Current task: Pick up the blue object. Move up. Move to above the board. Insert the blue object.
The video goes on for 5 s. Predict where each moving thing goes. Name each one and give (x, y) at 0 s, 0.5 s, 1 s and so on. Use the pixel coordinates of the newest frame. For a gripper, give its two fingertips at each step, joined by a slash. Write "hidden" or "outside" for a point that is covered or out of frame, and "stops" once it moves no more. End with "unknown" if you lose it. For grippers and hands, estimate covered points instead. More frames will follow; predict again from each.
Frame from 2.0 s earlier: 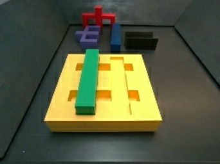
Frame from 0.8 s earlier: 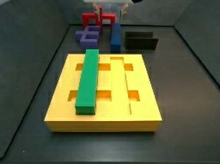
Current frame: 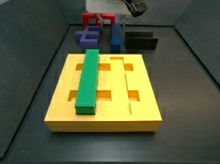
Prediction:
blue rectangular bar: (116, 37) (116, 37) (116, 37) (116, 37) (113, 37) (110, 37) (110, 37) (108, 37) (107, 21) (106, 5) hidden
robot gripper: (102, 30)/(123, 31) (103, 33)/(124, 34) (103, 34)/(123, 35) (102, 35)/(123, 36) (103, 36)/(120, 37) (106, 37)/(116, 37) (105, 37)/(115, 37) (104, 36)/(114, 37) (103, 21)/(114, 22) (102, 5)/(113, 7) outside

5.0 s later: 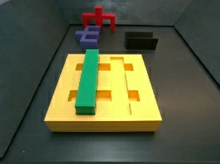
blue rectangular bar: hidden hidden hidden hidden hidden (110, 32) (115, 47) (119, 65) (119, 76) (119, 79) (120, 81)
robot gripper: outside outside outside outside outside (99, 29)/(123, 28) (103, 44)/(126, 43) (107, 62)/(128, 61) (108, 73)/(128, 73) (108, 76)/(128, 76) (110, 78)/(129, 77)

